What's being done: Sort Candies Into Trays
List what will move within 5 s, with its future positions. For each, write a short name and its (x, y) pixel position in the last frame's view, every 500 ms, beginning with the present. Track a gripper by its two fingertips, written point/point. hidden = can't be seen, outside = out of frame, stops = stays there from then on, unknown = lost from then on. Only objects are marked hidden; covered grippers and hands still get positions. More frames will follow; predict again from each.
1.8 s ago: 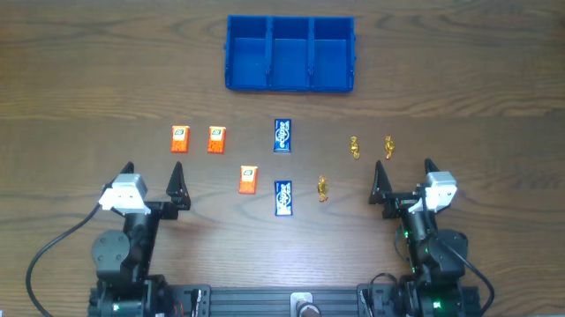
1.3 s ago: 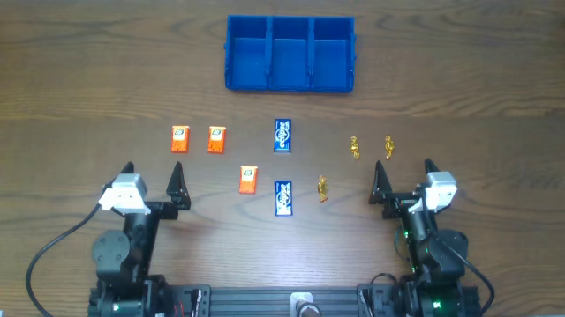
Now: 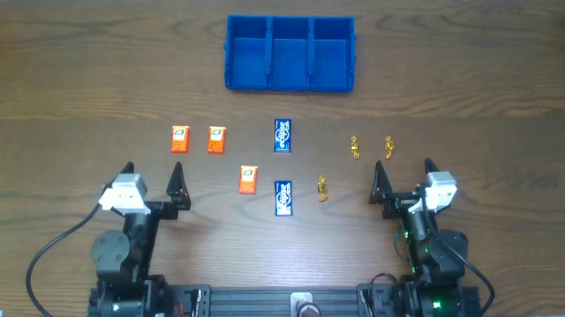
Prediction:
orange Tic Tac box: (180, 139) (180, 139) (180, 139) (180, 139) (180, 139) (180, 139) (180, 139) (180, 139) (180, 139) (215, 78) (244, 38)
robot's left gripper: (138, 157)/(184, 162) (139, 159)/(185, 163) (132, 102)/(185, 107) (152, 111)/(196, 108) (153, 121)/(192, 119) (166, 127)/(201, 128) (173, 130)/(201, 132) (180, 129)/(194, 130) (181, 129)/(194, 129) (207, 33)/(225, 34) (246, 26)/(261, 26)

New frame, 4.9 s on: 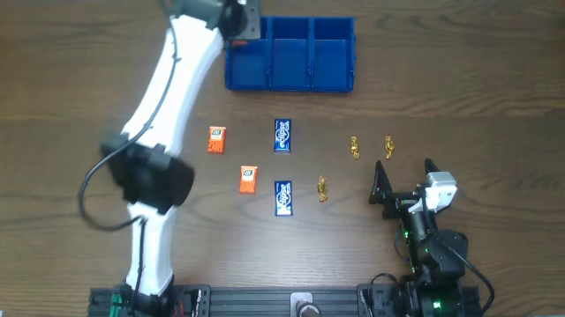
orange Tic Tac box: (240, 33) (249, 48) (249, 58) (249, 68) (249, 69) (249, 69) (249, 69) (249, 69) (249, 69) (249, 69) hidden
orange Tic Tac box: (216, 140) (216, 140) hidden hidden hidden hidden hidden hidden hidden (249, 70) hidden
robot's left gripper: (240, 17)/(256, 18) (247, 27)/(263, 27) (230, 23)/(261, 23) (202, 123)/(241, 125) (205, 135)/(241, 135) (210, 138)/(237, 139) (219, 136)/(230, 136) (228, 36)/(243, 36) (243, 39)/(257, 40) (236, 39)/(267, 40) (253, 90)/(295, 97)

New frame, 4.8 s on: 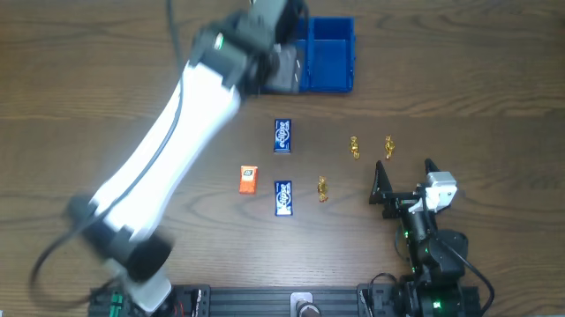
orange Tic Tac box: (248, 180) hidden hidden hidden hidden hidden hidden hidden (248, 53) (252, 68) (252, 68)
robot's left gripper: (261, 56)/(301, 65) (240, 164)/(275, 167) (242, 170)/(275, 171) (243, 173)/(273, 174) (252, 175)/(264, 175) (251, 167)/(264, 167) (218, 25)/(233, 24) (240, 33)/(254, 34) (243, 31)/(259, 31) (232, 19)/(266, 21) (74, 21)/(147, 28)

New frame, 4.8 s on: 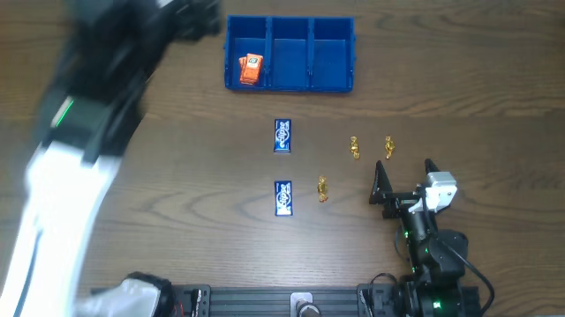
robot's left gripper: outside (89, 116)/(151, 120) (120, 143)/(174, 151) (135, 155)/(183, 162) stops
robot's right gripper: (380, 163)/(425, 160) (380, 163)/(425, 160) (380, 163)/(425, 160) (380, 163)/(425, 160) (380, 163)/(425, 160) (380, 163)/(425, 160) (380, 163)/(425, 160) (380, 163)/(425, 160) (367, 163)/(410, 154) (304, 161)/(341, 148) (278, 191)/(319, 184)

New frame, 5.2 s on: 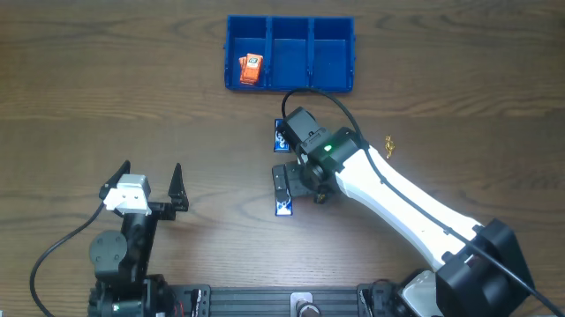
blue Eclipse pack: (283, 198) (283, 198) (283, 198) (284, 198) (284, 194) (284, 172) hidden hidden (282, 63) hidden (282, 63)
robot's right gripper: (281, 189)/(322, 183) (267, 198)/(307, 191) (266, 198)/(306, 193) (266, 198)/(304, 194) (279, 196)/(289, 195) (277, 159)/(289, 158) (279, 42)/(292, 41) (286, 34)/(298, 34) (274, 34)/(301, 34) (282, 64)/(320, 65) (269, 133)/(303, 131)

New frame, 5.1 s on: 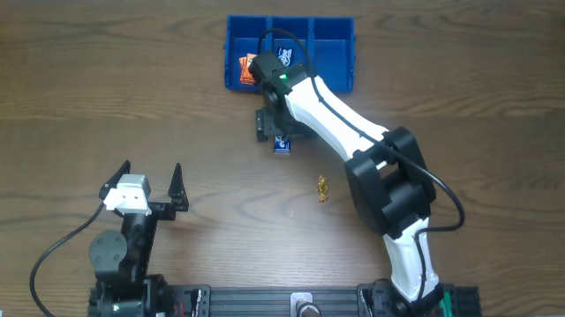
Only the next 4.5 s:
blue Eclipse pack: (282, 136) (281, 134) (280, 133) hidden hidden hidden (298, 64) hidden (298, 64) (298, 64)
robot's right gripper: (268, 136)/(302, 134) (270, 140)/(295, 140) (279, 140)/(286, 140) (271, 73)/(283, 73) (286, 35)/(297, 36) (286, 41)/(299, 42) (275, 41)/(310, 42) (285, 104)/(329, 100) (308, 178)/(345, 178) (308, 183)/(344, 183)

